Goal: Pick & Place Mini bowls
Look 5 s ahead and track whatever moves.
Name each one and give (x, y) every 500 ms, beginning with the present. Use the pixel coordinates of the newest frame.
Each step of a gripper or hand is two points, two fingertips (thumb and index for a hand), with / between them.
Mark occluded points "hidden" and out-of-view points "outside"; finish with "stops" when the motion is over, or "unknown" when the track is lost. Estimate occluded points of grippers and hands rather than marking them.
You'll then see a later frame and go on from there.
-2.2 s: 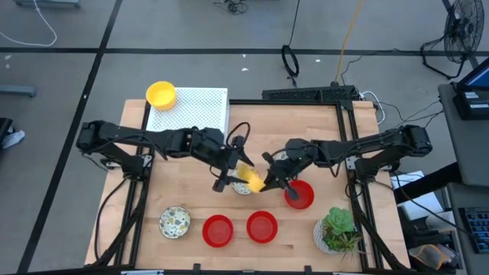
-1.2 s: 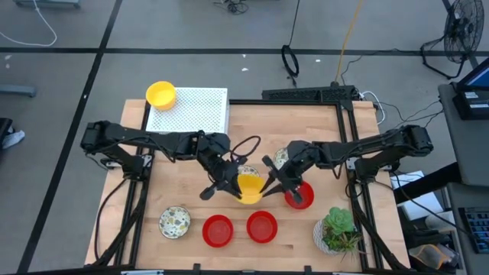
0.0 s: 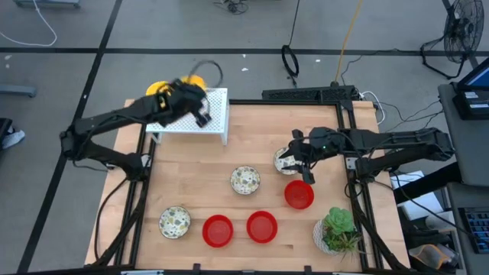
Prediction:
yellow mini bowl: (193, 89) (188, 101) (196, 102) (195, 102) (193, 102) hidden (177, 78) (160, 84) (160, 88) (160, 93) (160, 95)
robot's left gripper: (202, 96)/(203, 98) (178, 88)/(179, 89) (192, 99)/(193, 101) (199, 106)/(204, 114) (199, 107)/(205, 115) (203, 111)/(203, 112) (188, 91)/(188, 91) (167, 93)/(167, 94) (169, 96)/(170, 96) (172, 97)/(172, 97) (166, 93)/(173, 98)

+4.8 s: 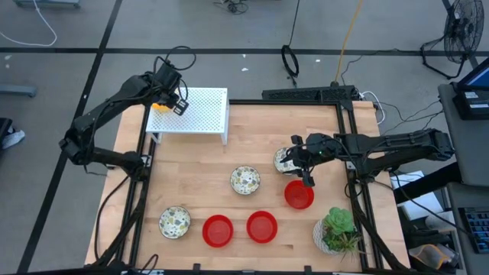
floral patterned mini bowl: (287, 160) (287, 160) (287, 160) (283, 162) (273, 165) (263, 168) (254, 172) (250, 175) (248, 169) (237, 152) (215, 135)
robot's left gripper: (169, 95)/(174, 98) (170, 92)/(177, 98) (211, 95)/(215, 102) (221, 114)/(223, 122) (224, 125)/(225, 135) (227, 137)/(225, 148) (245, 158)/(240, 168) (244, 176)/(237, 185) (239, 185)/(239, 185) (236, 157)/(235, 158) (211, 120)/(212, 121)
robot's right gripper: (281, 171)/(280, 162) (280, 164)/(280, 155) (284, 179)/(285, 171) (281, 175)/(282, 167) (282, 171)/(282, 169) (267, 177)/(267, 176) (258, 187)/(258, 186) (256, 183)/(256, 183) (256, 182)/(253, 176) (272, 173)/(268, 162) (270, 177)/(266, 168)

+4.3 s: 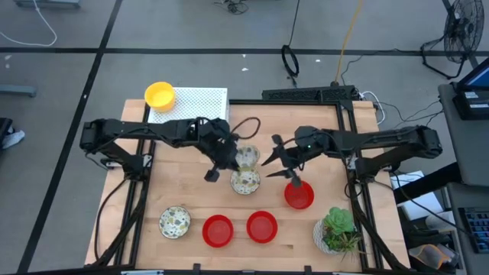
floral patterned mini bowl: (246, 158) (224, 142) (201, 125) (183, 112) stops
floral patterned mini bowl: (245, 180) (245, 180) (245, 180) (245, 180) (245, 180) (245, 180) (245, 180) (245, 180) (243, 179) (244, 176) (237, 158)
robot's left gripper: (240, 171)/(239, 172) (223, 132)/(223, 133) (197, 118)/(198, 119) (192, 120)/(194, 122) (191, 117)/(196, 122) (212, 120)/(217, 128) (230, 161)/(228, 172) (233, 174)/(230, 184) (235, 183)/(231, 192) (236, 181)/(234, 186) (241, 180)/(241, 181)
robot's right gripper: (265, 175)/(261, 165) (271, 176)/(268, 166) (268, 178)/(264, 169) (267, 177)/(264, 168) (268, 177)/(265, 168) (287, 164)/(285, 154) (303, 162)/(302, 152) (306, 164)/(305, 155) (305, 166)/(304, 157) (305, 158)/(305, 150) (304, 153)/(305, 145)

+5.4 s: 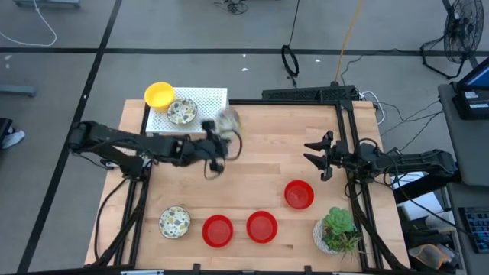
floral patterned mini bowl: (228, 122) hidden hidden hidden (185, 108) hidden hidden (185, 108) stops
robot's left gripper: (231, 138)/(232, 140) (199, 111)/(200, 113) (191, 121)/(191, 121) (187, 118)/(188, 121) (194, 107)/(196, 110) (214, 134)/(216, 136) (196, 198)/(198, 200) (189, 222)/(192, 224) (187, 223)/(189, 225) (186, 220)/(191, 223) (185, 216)/(196, 221)

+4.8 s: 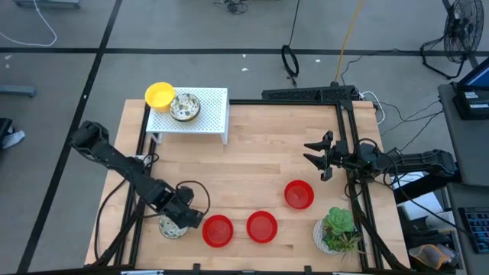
floral patterned mini bowl: (175, 222) (173, 219) (172, 215) (192, 191) (226, 153) (203, 124) (184, 101) hidden hidden hidden (186, 110)
robot's left gripper: (185, 218)/(195, 223) (184, 220)/(194, 224) (186, 221)/(189, 222) (202, 206)/(202, 207) (230, 169)/(230, 169) (212, 117)/(212, 117) (189, 113)/(189, 114) (188, 114)/(189, 115) (188, 116)/(189, 117) (188, 112)/(193, 119) (192, 100)/(200, 113)

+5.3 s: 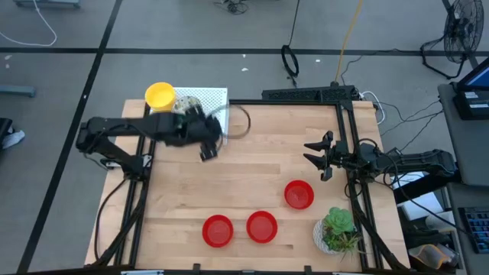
red mini bowl: (218, 231) (218, 231) (220, 229) (222, 227) (228, 216) (240, 163) (227, 104) (218, 99) (211, 95) stops
human hand: outside outside outside outside outside outside outside outside (193, 262)/(194, 247) (199, 253)/(198, 241) outside
robot's left gripper: (211, 122)/(216, 137) (218, 187)/(223, 199) (213, 207)/(218, 219) (213, 213)/(216, 222) (226, 210)/(226, 211) (241, 149)/(241, 149) (219, 91)/(219, 91) (207, 87)/(207, 87) (204, 86)/(204, 86) (208, 73)/(213, 79) (239, 111)/(240, 120)

